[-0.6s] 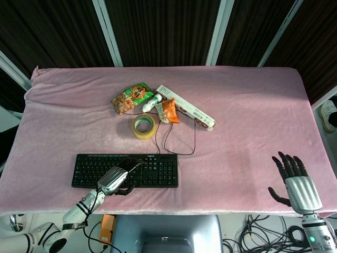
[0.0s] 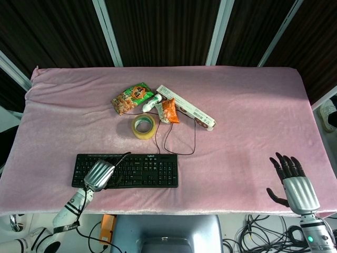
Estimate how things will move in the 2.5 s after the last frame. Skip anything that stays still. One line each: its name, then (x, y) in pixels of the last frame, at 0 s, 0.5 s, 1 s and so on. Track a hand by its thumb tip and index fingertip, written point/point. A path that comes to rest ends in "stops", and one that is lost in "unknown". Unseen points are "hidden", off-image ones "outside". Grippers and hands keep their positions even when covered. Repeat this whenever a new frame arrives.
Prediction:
left robot hand: (116, 173)/(130, 153) (76, 173)/(84, 161) (72, 177)/(78, 167) (69, 176)/(75, 165) (67, 174)/(74, 162) (61, 168)/(68, 148)

